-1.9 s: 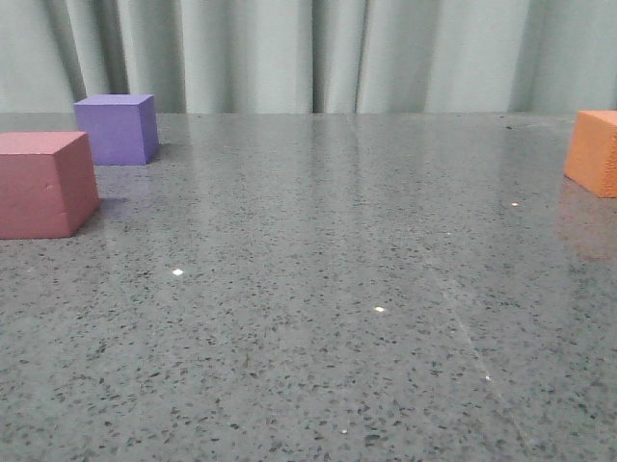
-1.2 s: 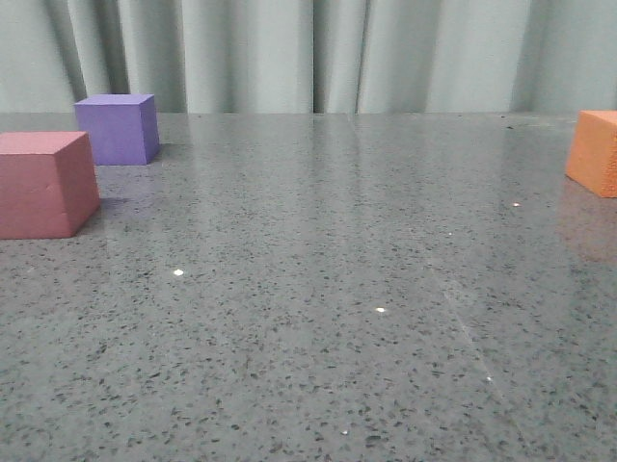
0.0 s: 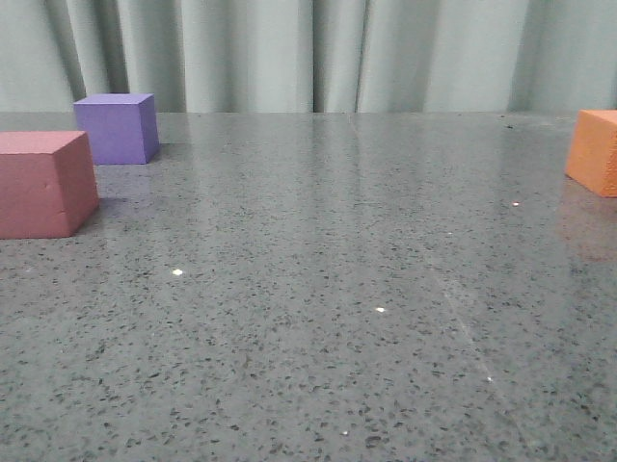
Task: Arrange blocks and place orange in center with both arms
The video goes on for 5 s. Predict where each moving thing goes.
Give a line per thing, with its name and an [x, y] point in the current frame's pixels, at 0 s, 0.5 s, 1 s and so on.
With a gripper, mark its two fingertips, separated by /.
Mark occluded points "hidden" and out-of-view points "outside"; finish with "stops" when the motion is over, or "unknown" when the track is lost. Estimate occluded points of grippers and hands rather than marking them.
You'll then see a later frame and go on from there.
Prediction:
orange foam block: [605, 154] [605, 154] [605, 154] [609, 152] [594, 106] [455, 96] [326, 122] [296, 147] stops
robot's right gripper: outside outside [605, 104]/outside [594, 141]/outside [591, 106]/outside [407, 33]/[461, 43] [291, 109]/[344, 111] [266, 133]/[327, 135] [248, 65]/[321, 70] outside outside

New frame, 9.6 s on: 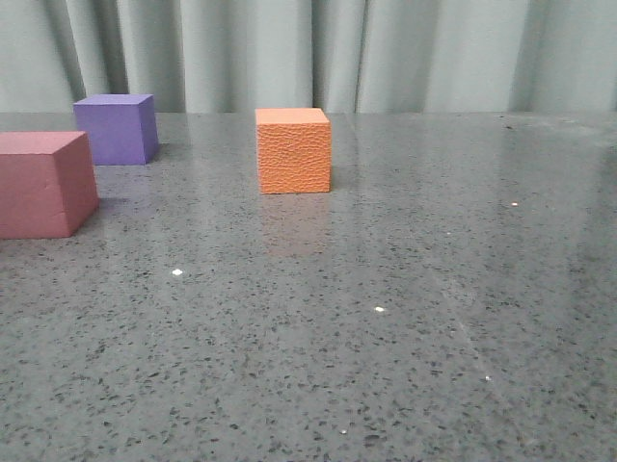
orange foam block: [293, 150] [293, 150] [293, 150] [293, 150] [293, 150] [293, 150] [293, 141] [292, 116] [256, 72] [116, 30] [55, 56]
robot's left gripper: outside outside outside [256, 16]/[340, 4] [270, 46]/[353, 39] [265, 100]/[345, 98] [260, 116]/[337, 114] [276, 153]/[329, 152] [246, 33]/[293, 34] [82, 9]/[134, 11] [36, 52]/[86, 52]

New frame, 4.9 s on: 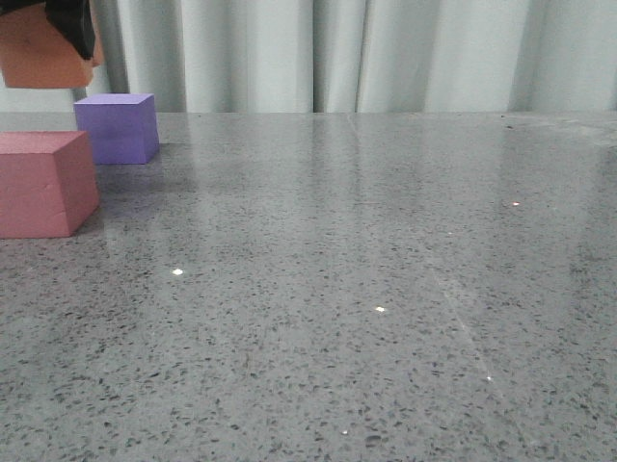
orange foam block: [50, 46] [74, 97] [85, 130] [91, 140] [94, 146] stops
robot's left gripper: [31, 41]/[82, 41] [59, 89]/[107, 90] [68, 126]/[114, 127] [86, 144]/[129, 144] [79, 145]/[130, 147] [75, 143]/[138, 145] [25, 39]/[97, 39] outside outside outside outside

